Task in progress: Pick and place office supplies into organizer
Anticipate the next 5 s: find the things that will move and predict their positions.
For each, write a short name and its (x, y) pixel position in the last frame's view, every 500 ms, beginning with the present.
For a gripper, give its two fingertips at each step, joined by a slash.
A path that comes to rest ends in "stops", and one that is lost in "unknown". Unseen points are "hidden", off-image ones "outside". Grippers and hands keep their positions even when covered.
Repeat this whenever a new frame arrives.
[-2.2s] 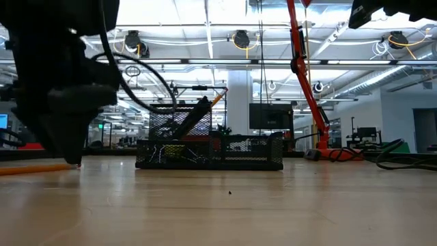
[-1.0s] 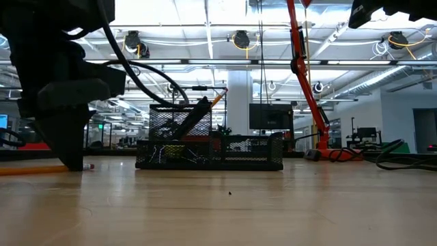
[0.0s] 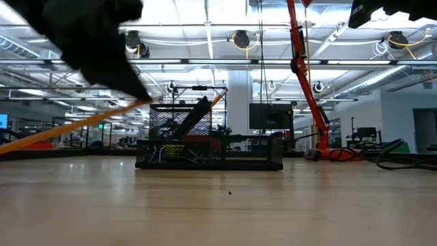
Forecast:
orange pencil: (70, 126) (129, 136) (188, 145) (236, 152) (236, 152) (236, 152) (236, 152) (236, 153) (238, 154) (240, 143) (237, 84)
black mesh desk organizer: (203, 143) (203, 143) (203, 143) (203, 143) (203, 143) (203, 143) (203, 143) (203, 143) (202, 143) (196, 143) (183, 143)
robot's left gripper: (152, 102)/(153, 102) outside (232, 9)/(232, 9) (223, 24)/(223, 23) (233, 70)/(233, 70) (252, 113)/(241, 119) (255, 139)/(228, 154) (249, 156)/(229, 167) (255, 161)/(240, 169) (252, 168)/(251, 169) (310, 125)/(309, 127)

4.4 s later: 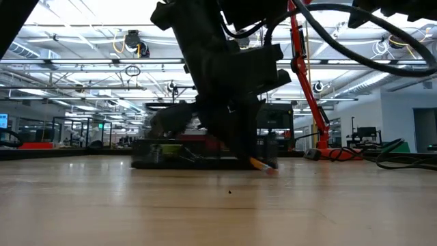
orange pencil: (241, 154) (238, 96) (235, 38) (221, 18) (192, 56) (167, 92) (157, 106) stops
black mesh desk organizer: (199, 143) (186, 143) (173, 142) (165, 142) stops
robot's left gripper: (250, 166)/(247, 168) (291, 149)/(290, 150) (300, 8)/(300, 9) outside (207, 33)/(207, 33) (189, 72)/(189, 72) (173, 91)/(173, 91) (171, 96)/(171, 95) (174, 92)/(175, 89) (177, 38)/(174, 33) (124, 139)/(123, 139)

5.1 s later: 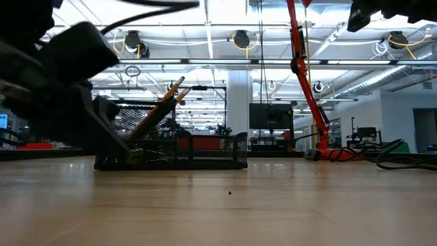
robot's left gripper: (123, 155)/(122, 155) (125, 177)/(125, 178) (135, 176)/(135, 176) (141, 166)/(141, 166) outside outside outside outside outside outside (89, 107)/(88, 107)

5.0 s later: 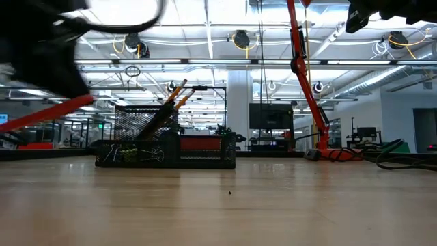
red-handled scissors: (17, 124) (71, 87) (126, 51) (148, 50) (149, 74) (151, 88) (153, 100) (159, 104) (164, 107) stops
robot's left gripper: (89, 107)/(88, 107) (164, 45)/(164, 46) (177, 12)/(178, 13) (178, 27)/(178, 28) (180, 51)/(181, 51) (179, 65)/(179, 66) (177, 76)/(177, 77) (184, 89)/(184, 90) (190, 89)/(191, 91) (187, 86)/(192, 95) (187, 83)/(192, 92)

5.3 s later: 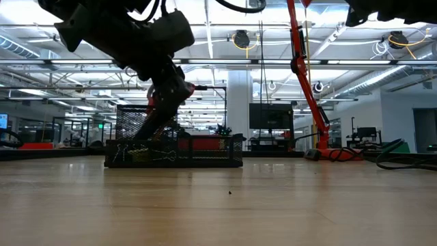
robot's left gripper: (185, 80)/(190, 90) (185, 63)/(192, 75) (186, 85)/(187, 92) (193, 55)/(195, 63) (163, 51)/(168, 55) (168, 68)/(172, 69) (169, 82)/(173, 82) (174, 95)/(178, 96) (179, 86)/(181, 87) (184, 91)/(185, 92) (189, 79)/(191, 79)
robot's right gripper: outside outside (331, 5)/(331, 5) stops

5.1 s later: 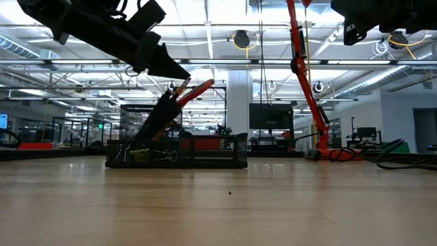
pink sticky note pad: hidden hidden hidden hidden hidden hidden hidden hidden hidden (353, 184) (294, 179)
robot's left gripper: (190, 77)/(191, 78) (177, 19)/(176, 21) outside outside (123, 32)/(121, 31) (130, 26)/(128, 24) (124, 16)/(121, 14) (125, 15)/(122, 12) (124, 16)/(122, 13) (121, 26)/(118, 23) (160, 43)/(157, 41)
robot's right gripper: (331, 4)/(331, 4) (331, 11)/(331, 11) (327, 15)/(327, 15) (327, 13)/(327, 13) (328, 11)/(328, 11) outside outside outside outside (415, 195)/(415, 195) (295, 171)/(295, 171)

